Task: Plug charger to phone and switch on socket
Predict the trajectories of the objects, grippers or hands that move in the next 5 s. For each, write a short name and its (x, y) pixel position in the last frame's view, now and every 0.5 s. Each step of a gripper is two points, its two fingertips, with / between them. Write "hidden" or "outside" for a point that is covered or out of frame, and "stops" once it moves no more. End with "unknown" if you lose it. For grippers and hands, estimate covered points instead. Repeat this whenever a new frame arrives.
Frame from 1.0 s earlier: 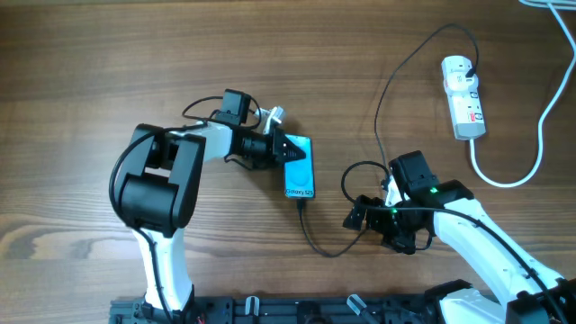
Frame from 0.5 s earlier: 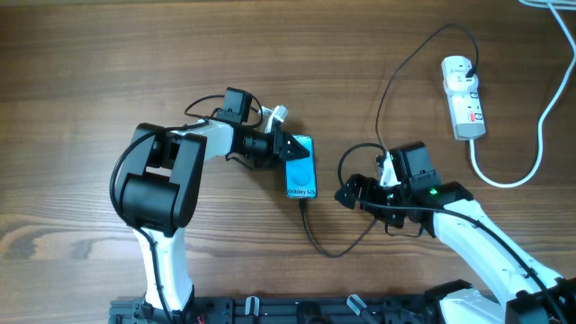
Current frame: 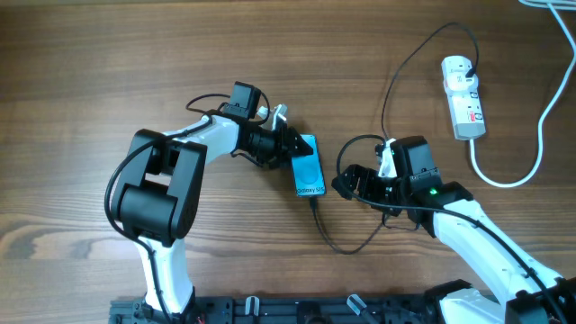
robot's left gripper: (299, 163)/(310, 156) (295, 162)/(306, 154) (284, 161)/(312, 142) (172, 188)/(218, 168) (164, 208)/(211, 187) stops
robot's right gripper: (334, 183)/(365, 195) (334, 183)/(365, 195) (351, 190)/(351, 190) (444, 162)/(444, 162) (480, 100)/(480, 100) (478, 92)/(478, 93) (476, 91)/(476, 91) (544, 49)/(545, 49) (466, 255)/(490, 255) (429, 248)/(495, 240) (393, 178)/(434, 160)

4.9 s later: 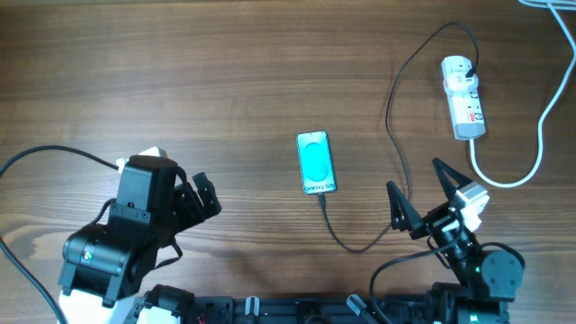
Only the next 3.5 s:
robot's left gripper: (164, 208)/(211, 188) (164, 208)/(211, 187) (164, 192)/(211, 174) (149, 175)/(189, 165) (147, 176)/(187, 165) (141, 177)/(181, 164) (147, 174)/(191, 167) (147, 174)/(191, 167)
robot's right gripper: (390, 182)/(432, 159) (415, 165)/(457, 162) stops

